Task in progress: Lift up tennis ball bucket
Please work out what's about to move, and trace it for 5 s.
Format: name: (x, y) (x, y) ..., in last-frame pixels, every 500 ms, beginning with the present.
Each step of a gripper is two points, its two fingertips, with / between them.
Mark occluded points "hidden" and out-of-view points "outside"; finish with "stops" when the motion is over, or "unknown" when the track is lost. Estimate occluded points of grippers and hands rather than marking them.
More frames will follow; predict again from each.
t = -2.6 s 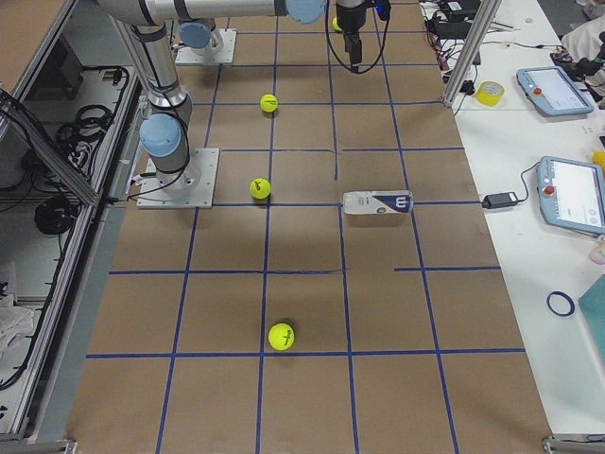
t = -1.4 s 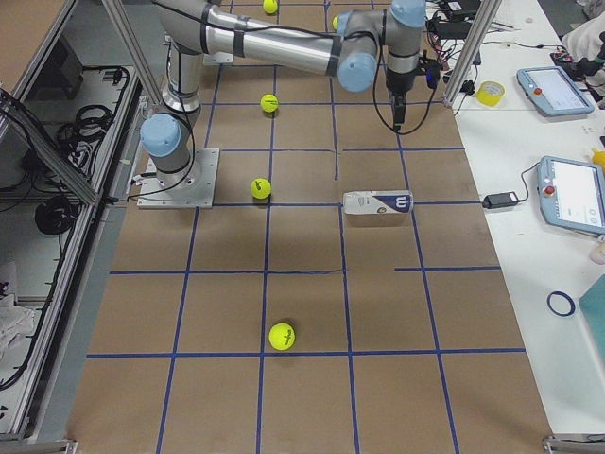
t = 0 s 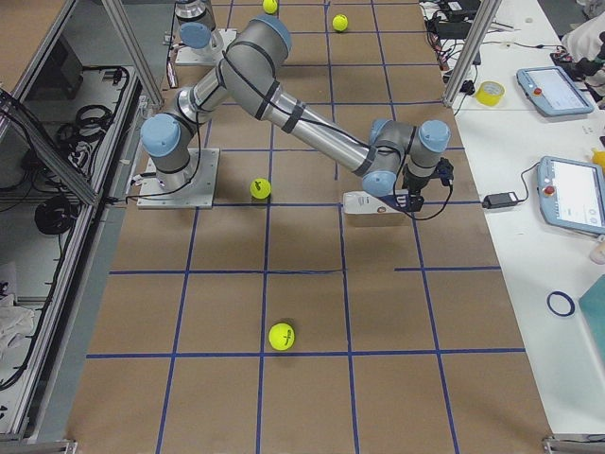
white and blue tennis ball can: (377, 202) (378, 188) (379, 174) (370, 137) (356, 101) (348, 97) (343, 98) stops
left gripper: (410, 210)/(409, 201) (410, 193)/(408, 185) (410, 176)/(407, 169) (397, 133)/(393, 127) (374, 90)/(369, 86) (354, 81)/(347, 80) (347, 80)/(339, 79) (346, 80)/(336, 79) (357, 69)/(347, 66) (362, 67)/(353, 63) (367, 65)/(359, 59)

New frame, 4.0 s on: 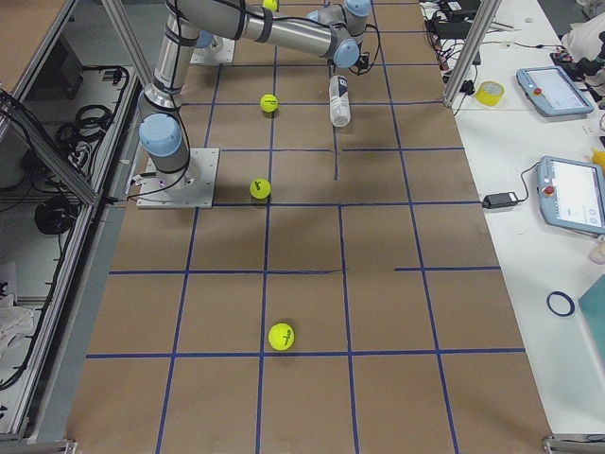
white and blue tennis ball can: (339, 101) (339, 101) (339, 101) (339, 101) (339, 101) (339, 101) (343, 97) (347, 92) (355, 80) (373, 48) (381, 31)
left gripper: (357, 69)/(347, 66) (362, 67)/(353, 63) (367, 65)/(359, 59) (361, 66)/(355, 60) (354, 69)/(349, 62) (344, 69)/(341, 62) (339, 67)/(337, 61) (335, 64)/(335, 58) stops
right gripper: outside outside outside outside outside (340, 64)/(346, 64) (344, 64)/(350, 64) (348, 64)/(355, 64) (357, 54)/(364, 55) (375, 24)/(382, 25) (385, 9)/(391, 10)

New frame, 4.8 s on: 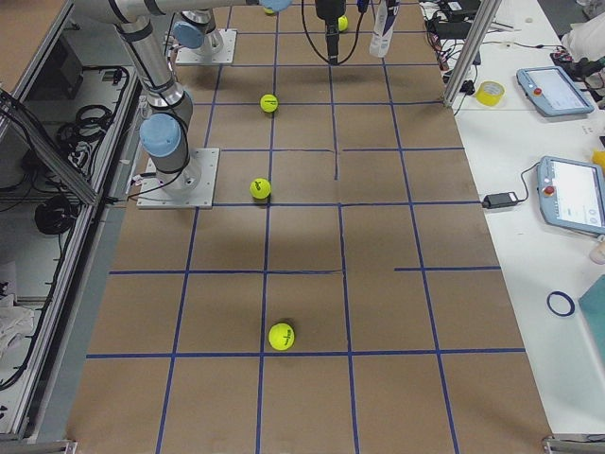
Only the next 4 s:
white and blue tennis ball can: (384, 27) (377, 37) (371, 47) (366, 55) stops
right gripper: (387, 5)/(393, 6) (381, 16)/(386, 18) (375, 27)/(379, 31) (370, 36)/(373, 41) (370, 39)/(372, 44) outside outside outside outside

